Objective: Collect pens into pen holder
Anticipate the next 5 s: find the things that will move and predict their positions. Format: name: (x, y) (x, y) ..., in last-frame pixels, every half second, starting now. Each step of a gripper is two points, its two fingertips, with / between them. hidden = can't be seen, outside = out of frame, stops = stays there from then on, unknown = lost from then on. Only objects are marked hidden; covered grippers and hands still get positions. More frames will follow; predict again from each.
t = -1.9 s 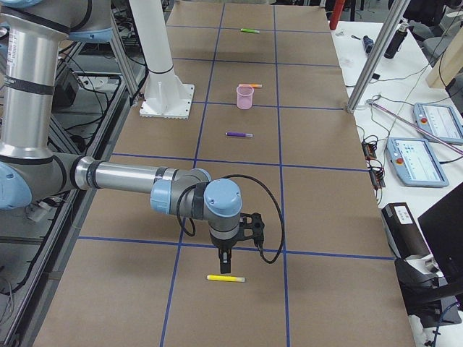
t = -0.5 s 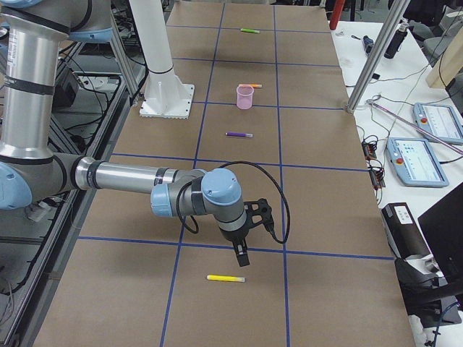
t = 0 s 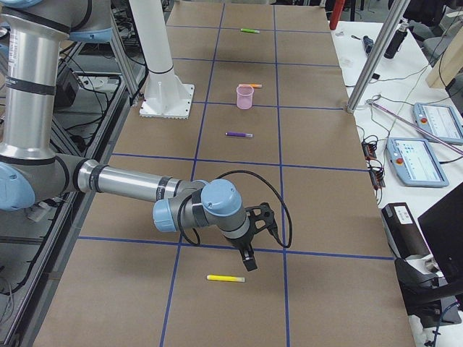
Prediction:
yellow pen: (226, 278) (226, 278) (226, 278) (226, 278) (226, 278) (226, 278) (226, 278) (226, 278) (235, 266) (247, 250) (257, 212)
robot's right gripper: (245, 238)/(253, 264) (244, 251)/(247, 278) (241, 263)/(241, 289) (239, 265)/(239, 289) (237, 267)/(237, 287) (236, 271)/(236, 286) (234, 273)/(234, 287) (233, 276)/(233, 286) (233, 279)/(233, 283) (247, 261)/(247, 266) (279, 201)/(280, 205)

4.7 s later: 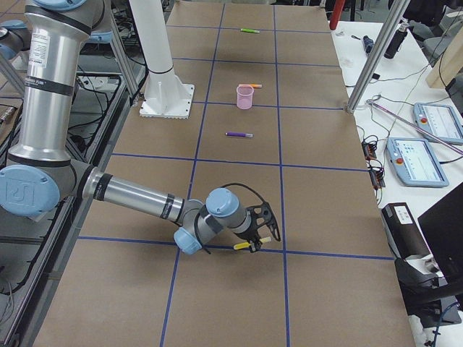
yellow pen: (252, 243) (261, 189) (269, 134) (271, 97) (260, 95) (249, 94) (245, 94) (245, 94) (245, 95) hidden hidden
robot's left gripper: outside outside outside outside outside outside outside outside (269, 1)/(265, 7) (265, 15)/(262, 21) (259, 22)/(256, 28)
robot's right gripper: (260, 239)/(261, 243) (286, 173)/(288, 176) (289, 117)/(291, 120) (274, 87)/(276, 89) (261, 77)/(262, 79) (253, 77)/(254, 80) (252, 73)/(257, 82) (268, 81)/(271, 94) (288, 100)/(290, 115) (297, 118)/(303, 136) (296, 124)/(303, 142)

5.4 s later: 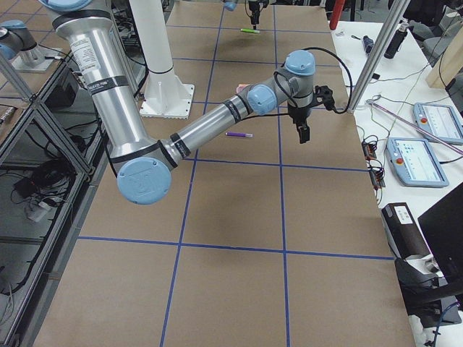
green pen: (250, 30) (250, 30) (250, 30) (250, 30) (250, 30) (250, 30) (254, 31) (266, 32) (273, 36) (262, 56) (253, 72)
robot's left gripper: (258, 25)/(255, 30) (257, 29)/(255, 32) (257, 31)/(255, 34) (257, 31)/(255, 34) (256, 31)/(255, 34) (256, 32)/(255, 34) (257, 32)/(256, 33) (269, 32)/(268, 33) (282, 34)/(280, 35) (274, 54)/(271, 55) (254, 71)/(251, 71)

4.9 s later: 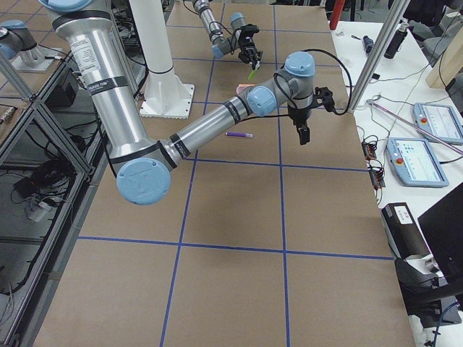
green pen: (254, 70) (252, 76) (250, 80) hidden hidden hidden hidden hidden hidden hidden (245, 95)
robot's left gripper: (258, 69)/(255, 69) (252, 75)/(249, 76) (255, 79)/(251, 79) (263, 75)/(248, 77) (274, 66)/(260, 70) (285, 41)/(273, 44) (290, 13)/(283, 16) (291, 1)/(284, 7) outside/(283, 5) stops
robot's right gripper: (297, 125)/(303, 143) (297, 125)/(303, 143) (297, 125)/(303, 144) (297, 125)/(303, 143) (297, 123)/(302, 142) (294, 120)/(297, 138) (286, 117)/(286, 134) (270, 116)/(267, 131) (254, 122)/(253, 135) (249, 129)/(249, 139) (245, 131)/(245, 139)

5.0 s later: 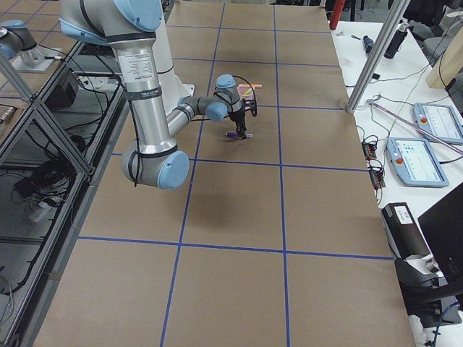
purple pen: (239, 134) (239, 134) (239, 134) (241, 133) (260, 111) (259, 98) (258, 86) (254, 84) (249, 89) (245, 94) (245, 95)
robot's right gripper: (245, 131)/(245, 139) (243, 134)/(243, 139) (243, 135)/(243, 138) (245, 134)/(245, 136) (263, 112)/(263, 115) (266, 86)/(266, 89) (260, 81)/(260, 83) (259, 81)/(259, 83) (257, 83)/(257, 85) (253, 81)/(254, 89) (257, 75)/(258, 87)

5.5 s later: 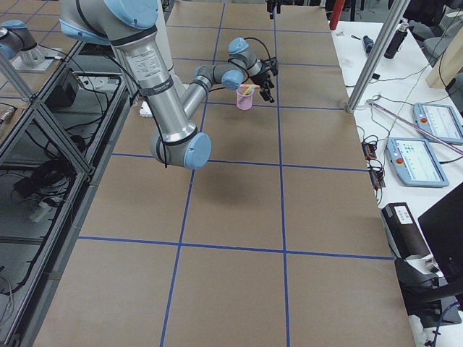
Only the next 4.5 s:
orange pen: (250, 85) (250, 85) (250, 85) (250, 85) (250, 85) (250, 85) (250, 85) (250, 85) (255, 79) (258, 75)
robot's left gripper: (279, 15)/(272, 20) (270, 41)/(266, 47) (260, 62)/(259, 70) (257, 74)/(256, 83) (255, 79)/(254, 87) (253, 83)/(252, 88) (252, 85)/(252, 88) (252, 85)/(252, 87) (256, 81)/(255, 82) (263, 74)/(262, 75)
robot's right gripper: (273, 89)/(273, 102) (286, 104)/(288, 119) (296, 125)/(301, 141) (299, 146)/(306, 164) (297, 152)/(305, 171) stops

